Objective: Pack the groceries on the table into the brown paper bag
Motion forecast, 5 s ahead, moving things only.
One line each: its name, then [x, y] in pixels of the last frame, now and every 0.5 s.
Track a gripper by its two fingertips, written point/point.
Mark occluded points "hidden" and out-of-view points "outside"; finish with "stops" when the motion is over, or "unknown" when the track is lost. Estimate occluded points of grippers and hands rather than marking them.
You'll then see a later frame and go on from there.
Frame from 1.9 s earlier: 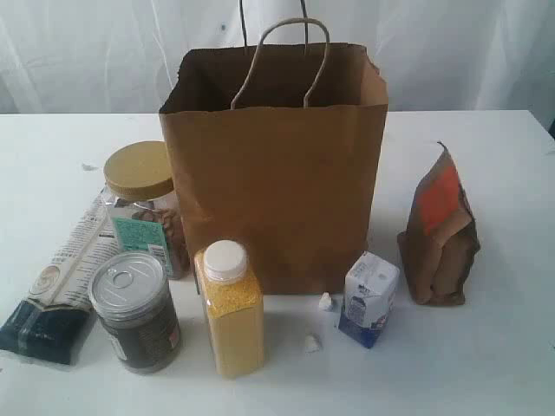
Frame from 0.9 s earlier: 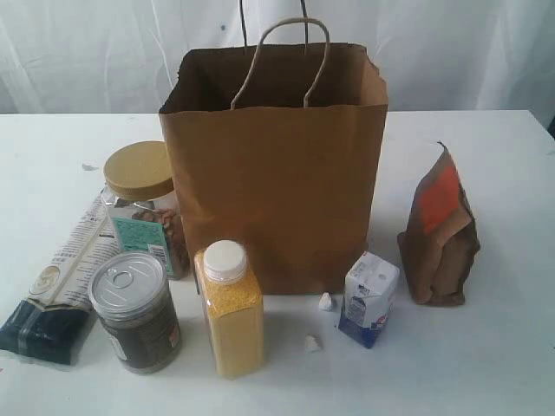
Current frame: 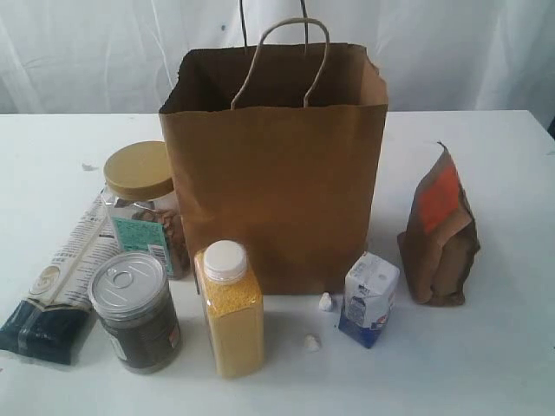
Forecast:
brown pouch with orange label: [440, 234] [440, 234] [440, 234] [440, 234] [440, 234] [439, 235] [439, 238] [440, 240] [469, 200] [507, 173] [524, 82]
robot's right gripper: outside outside [544, 161]/[545, 161] [481, 136]/[550, 133] [414, 189]/[470, 184] [406, 201]/[460, 198] [406, 230]/[458, 226] [422, 253]/[467, 251] [460, 245]/[494, 241] [522, 149]/outside [530, 159]/outside

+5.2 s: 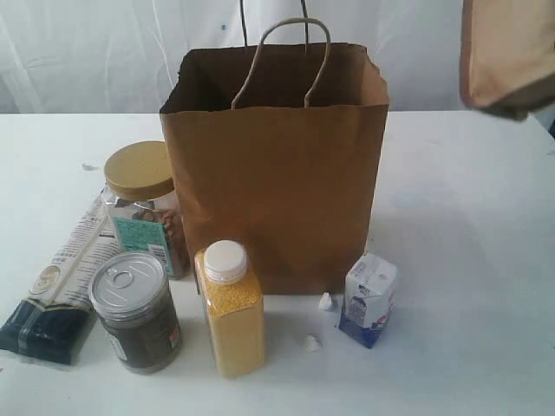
brown pouch with orange label: [525, 22] [384, 0] [322, 0] [321, 0] [325, 0] [332, 0] [336, 17] [335, 37] [348, 47] hidden hidden
large brown paper bag: [275, 167] [275, 167] [280, 163] [283, 161] [281, 162] [282, 163] [279, 163] [280, 163] [289, 161] [306, 166] [311, 170]
robot's right gripper: outside outside outside outside outside outside [348, 19]/[367, 7] [350, 41]/[370, 31] [358, 57]/[378, 48] [365, 64]/[392, 53] [364, 66]/[392, 55]

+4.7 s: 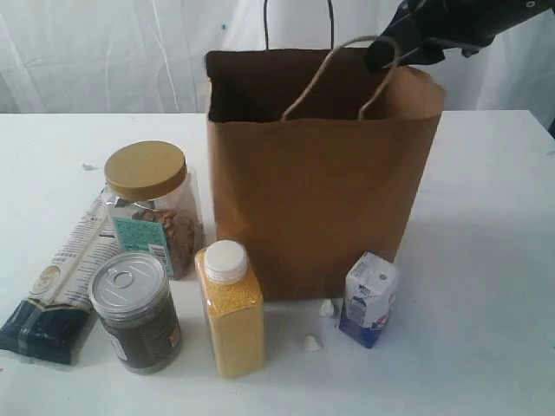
robot's right gripper: [364, 63]/[392, 52] [365, 57]/[394, 48] outside [543, 365]/[544, 365] [493, 366]/[493, 366] [428, 347]/[428, 347] [459, 261]/[459, 261] [469, 249]/[469, 249] [532, 269]/[532, 269] [394, 299]/[424, 247] [370, 301]/[405, 255]

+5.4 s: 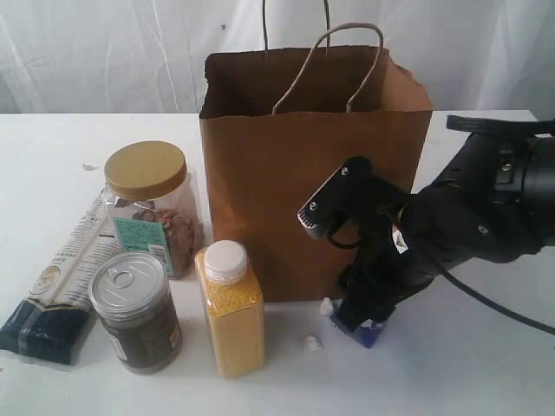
blue and white milk carton: [369, 300] [391, 309] [419, 321] [481, 192] [469, 70] [405, 3] [395, 13] [332, 44] [308, 83] [308, 113] hidden
robot's right gripper: [351, 298]/[386, 257] [358, 304]/[391, 271] [405, 307]/[444, 272] [486, 299]/[537, 262] outside outside outside [295, 3]/outside [287, 35]/[337, 32] [301, 77]/[350, 77] [301, 90]/[357, 82]

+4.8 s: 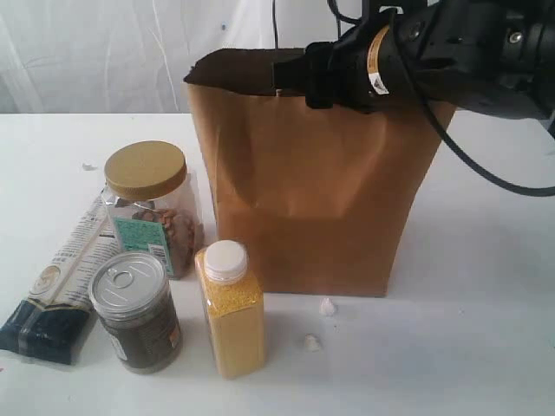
white garlic clove: hidden hidden [391, 243] [391, 243] [391, 243] [391, 243] [391, 243] hidden hidden hidden [396, 227]
robot's right gripper: [303, 82]/[352, 80] [297, 75]/[357, 67] outside [517, 303]/[517, 303] [426, 231]/[453, 242] [396, 207]/[421, 209] [397, 230]/[403, 203] [384, 252]/[389, 225] [384, 247]/[387, 233] [387, 236]/[388, 235] [410, 220]/[410, 219]

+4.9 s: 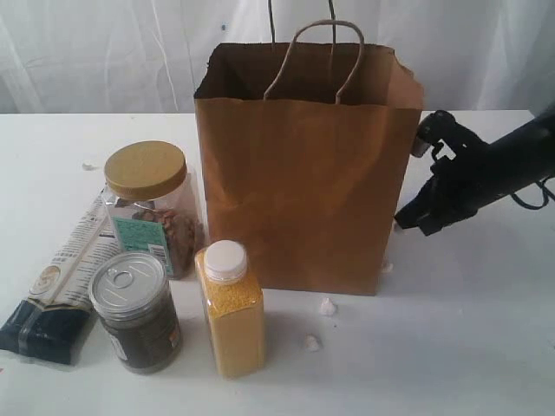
white garlic clove: [396, 227] hidden hidden hidden [373, 64] [374, 72] hidden hidden hidden hidden hidden
robot's right gripper: [398, 222]/[399, 221] [443, 199]/[444, 199] outside outside [379, 49]/[380, 50] [375, 50]/[385, 52] [513, 12]/[513, 12] outside [473, 288]/[473, 288] [461, 285]/[461, 285] [423, 292]/[423, 292]

